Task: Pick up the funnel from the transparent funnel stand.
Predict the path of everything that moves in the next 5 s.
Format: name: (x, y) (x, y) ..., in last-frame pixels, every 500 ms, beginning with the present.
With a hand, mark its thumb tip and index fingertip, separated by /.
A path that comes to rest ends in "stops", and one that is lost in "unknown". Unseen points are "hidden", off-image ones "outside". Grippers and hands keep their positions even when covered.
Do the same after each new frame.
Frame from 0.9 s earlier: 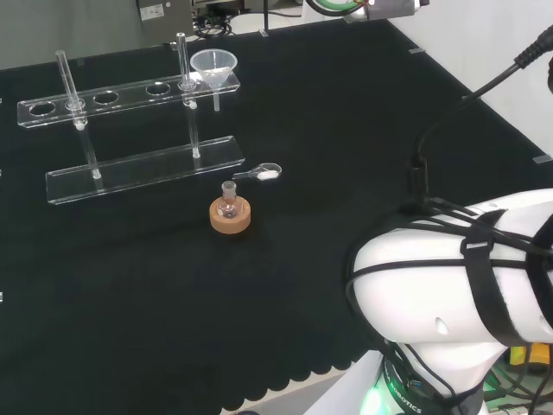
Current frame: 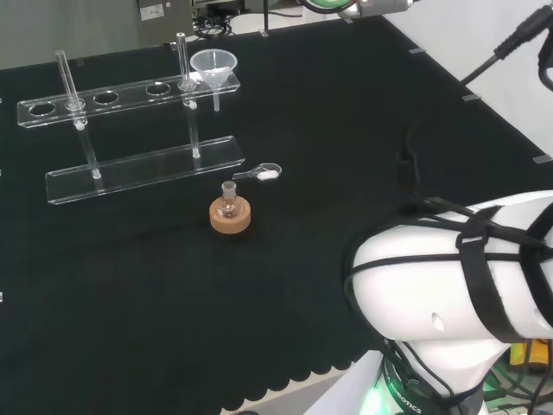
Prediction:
robot hand: outside outside outside outside outside (209, 36)/(228, 29) (203, 57)/(224, 43) (197, 65)/(219, 49) (192, 74)/(217, 56) (194, 81)/(217, 61) (197, 83)/(218, 63)

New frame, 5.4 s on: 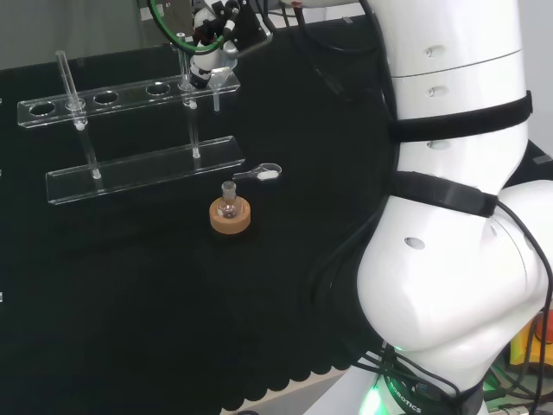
translucent plastic funnel: (214, 73) (214, 73) (215, 73) (215, 73) (214, 75) (213, 75) (213, 76) (214, 76) (218, 78) (220, 70) (212, 14)
robot hand: (198, 84)/(218, 64) (200, 86)/(218, 65) (204, 87)/(218, 66) (210, 85)/(218, 65) (208, 85)/(216, 65) (208, 86)/(216, 66) (208, 88)/(217, 67) (207, 87)/(216, 66) (210, 89)/(220, 68) (215, 89)/(223, 64) (200, 33)/(213, 10)

